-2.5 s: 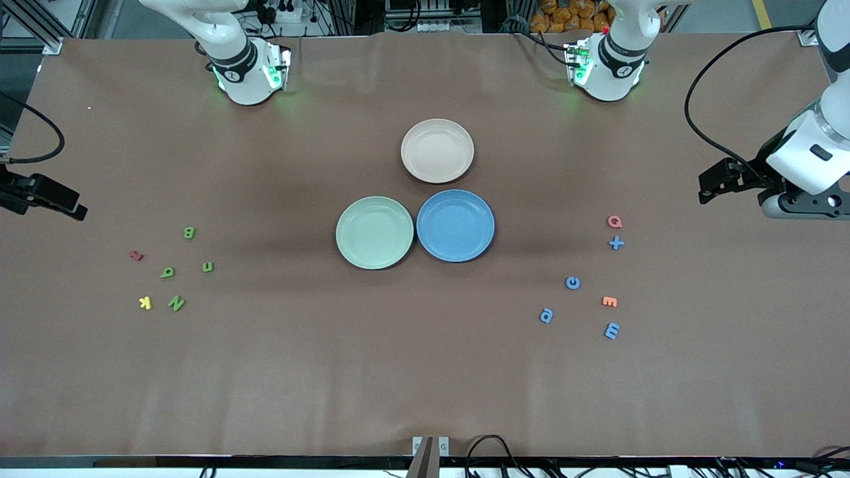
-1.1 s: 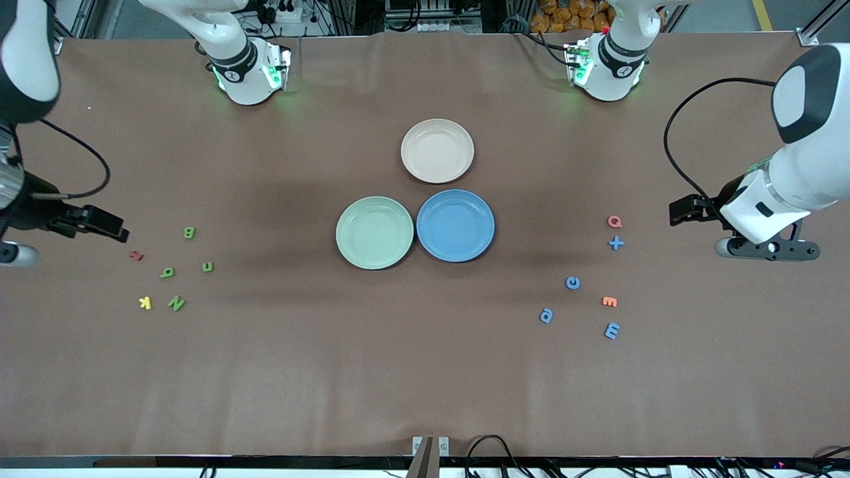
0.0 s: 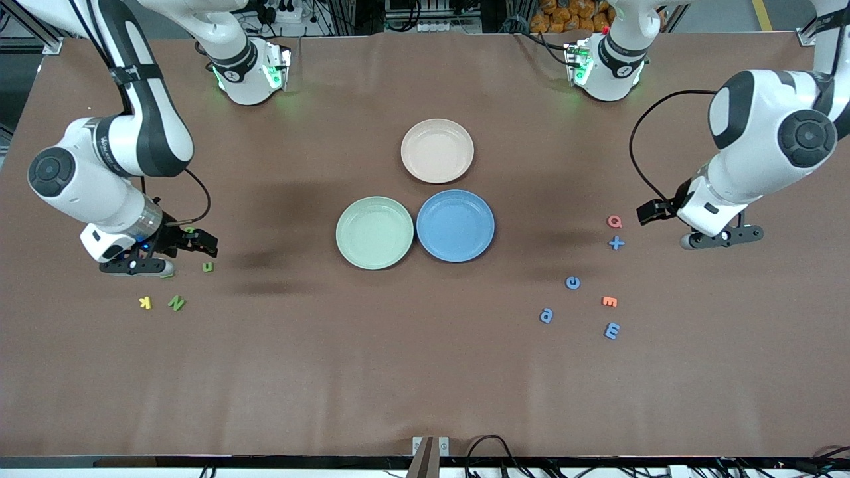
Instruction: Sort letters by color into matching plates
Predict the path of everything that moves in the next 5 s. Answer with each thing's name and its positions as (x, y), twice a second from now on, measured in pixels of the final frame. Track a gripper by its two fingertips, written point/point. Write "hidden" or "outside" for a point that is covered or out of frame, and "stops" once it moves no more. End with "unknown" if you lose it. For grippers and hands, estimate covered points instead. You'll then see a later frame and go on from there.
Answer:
green letter U: (207, 267) (207, 267) (207, 267) (207, 267) (207, 267) (207, 267) (207, 267) (208, 267) (216, 266) (246, 255) hidden
robot's left gripper: (643, 222)/(684, 217) (631, 226)/(666, 215) (623, 227)/(655, 215) (620, 235)/(651, 222) (613, 243)/(640, 229) (610, 244)/(631, 231) (606, 245)/(625, 234) (606, 248)/(623, 237) stops
robot's right gripper: (176, 254)/(214, 253) (179, 260)/(216, 255) (176, 268)/(211, 264) (184, 271)/(218, 267) (186, 270)/(219, 267) (192, 268)/(219, 265) (198, 266)/(212, 265) (200, 266)/(210, 266) (210, 265)/(219, 264) (240, 254)/(249, 254) (291, 237)/(300, 238)

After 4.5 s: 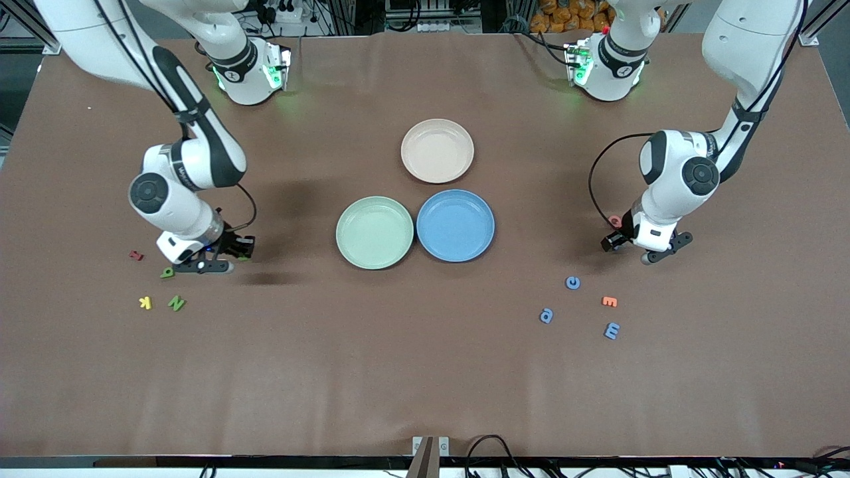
green letter U: (246, 255) hidden hidden hidden hidden (353, 232) stops
robot's left gripper: (606, 249)/(621, 240) (606, 250)/(622, 242) (607, 252)/(622, 243) (609, 252)/(621, 244) (610, 252)/(620, 247) (613, 255)/(623, 249) (589, 249)/(600, 243) (544, 233)/(556, 228) (509, 214)/(521, 209) (487, 200)/(499, 196) (474, 205)/(486, 200)
robot's right gripper: (239, 254)/(249, 254) (291, 238)/(300, 238) (336, 222)/(345, 223) (352, 220)/(363, 222) (346, 215)/(375, 220) (297, 234)/(331, 240) (244, 242)/(279, 242) (201, 237)/(236, 236) (168, 229)/(203, 227) (162, 229)/(196, 227) (169, 230)/(202, 229)

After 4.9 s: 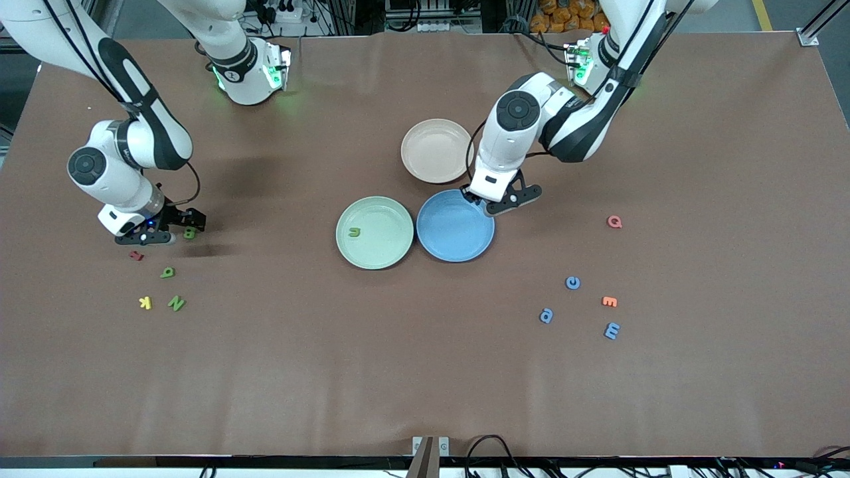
green letter B: (189, 232) (189, 232) (189, 232) (193, 234) (199, 235) (220, 238) (258, 235) (301, 228) (342, 224) (361, 225) (362, 230)
robot's left gripper: (477, 202)/(488, 197) (467, 213)/(478, 208) (465, 219)/(477, 214) (461, 221)/(485, 210) (470, 226)/(498, 213) (492, 233)/(520, 222) (518, 244)/(549, 237) (533, 251)/(565, 246) (553, 264)/(586, 262) (567, 273)/(599, 274) (562, 275)/(592, 277)
robot's right gripper: (168, 230)/(201, 228) (169, 230)/(200, 229) (178, 231)/(195, 231) (182, 232)/(193, 232) (186, 234)/(196, 233) (212, 238)/(221, 238) (252, 235)/(262, 236) (302, 219)/(311, 220) (345, 211)/(354, 214) (362, 222)/(372, 225) (349, 223)/(372, 231)

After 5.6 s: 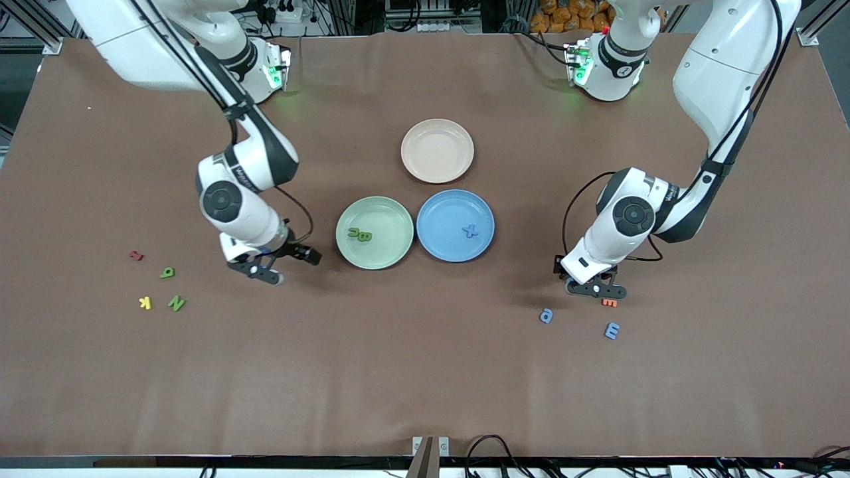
green letter N: (177, 303) (177, 303) (177, 303) (177, 303) (177, 303) (177, 303) (177, 303) (185, 301) (204, 298) (239, 285) (305, 260)
robot's left gripper: (561, 276)/(586, 279) (563, 280)/(586, 283) (565, 283)/(585, 285) (565, 283)/(583, 285) (566, 283)/(579, 285) (565, 285)/(578, 287) (563, 283)/(576, 284) (557, 275)/(571, 276) (541, 260)/(554, 260) (518, 244)/(532, 243) (495, 230)/(508, 228)
robot's right gripper: (282, 250)/(313, 261) (218, 267)/(248, 280) (172, 277)/(201, 292) (160, 289)/(188, 304) (161, 291)/(188, 307) (164, 295)/(190, 310) (169, 301)/(179, 308) (170, 302)/(179, 307) (191, 298)/(201, 303) (228, 283)/(238, 288) (297, 257)/(308, 262)

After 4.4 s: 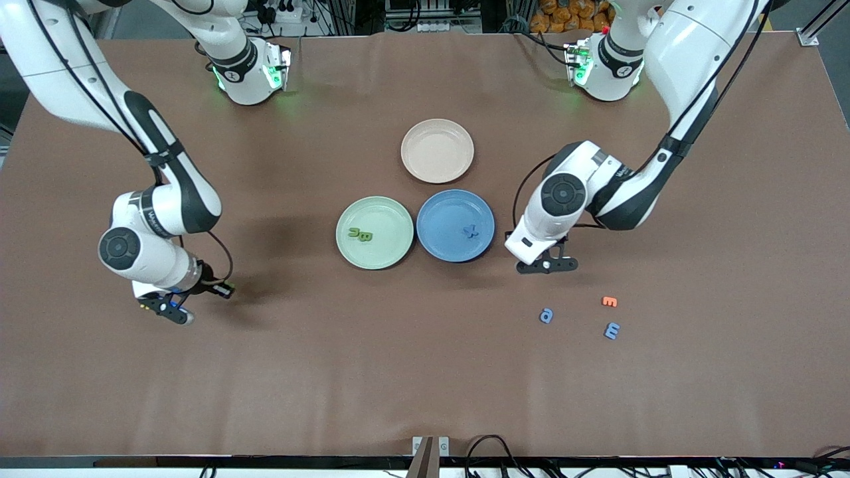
green letter N: (227, 289) (292, 265) (348, 241) (365, 227) stops
robot's left gripper: (523, 247)/(537, 246) (499, 232)/(512, 231) (479, 219)/(492, 217) (458, 203)/(471, 200) (452, 206)/(464, 203) (445, 211)/(470, 205) (458, 226)/(485, 220) (496, 254)/(524, 250) (538, 273)/(567, 272) (567, 285)/(597, 288) (572, 294)/(603, 301)
robot's right gripper: (220, 287)/(229, 292) (285, 262)/(295, 267) (337, 237)/(347, 242) (352, 223)/(365, 229) (340, 220)/(369, 235) (285, 246)/(315, 262) (221, 260)/(249, 276) (173, 260)/(202, 277) (142, 265)/(170, 281) (143, 270)/(170, 286) (152, 268)/(176, 284)

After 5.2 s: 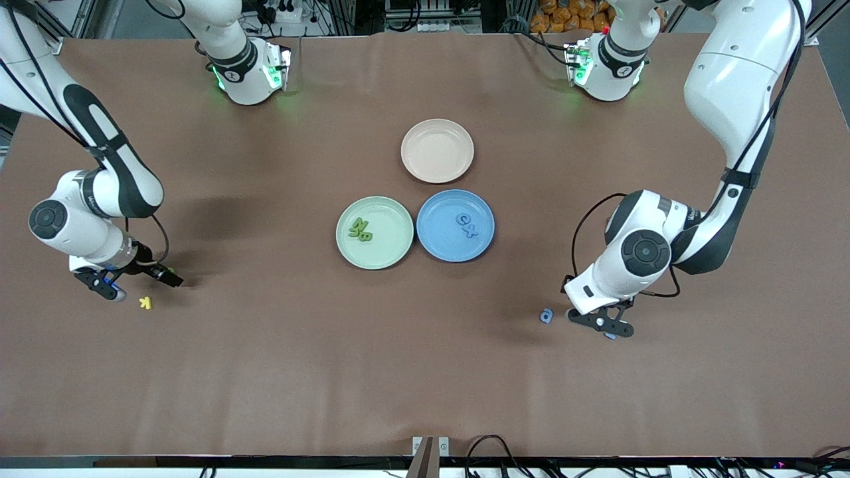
green letter P: (167, 272) hidden hidden hidden (167, 272) (170, 275) (170, 276) (170, 277) (175, 279) (201, 278) (242, 272)
robot's left gripper: (571, 296)/(603, 305) (582, 301)/(613, 314) (593, 314)/(620, 327) (601, 322)/(627, 336) stops
robot's right gripper: (154, 266)/(179, 282) (160, 263)/(184, 279) (164, 266)/(181, 277) (168, 270)/(178, 277) (164, 272)/(177, 280) (164, 276)/(175, 283) (166, 278)/(174, 283) (166, 279)/(174, 284) (170, 280)/(177, 285) (192, 279)/(200, 284) (240, 271)/(249, 277)

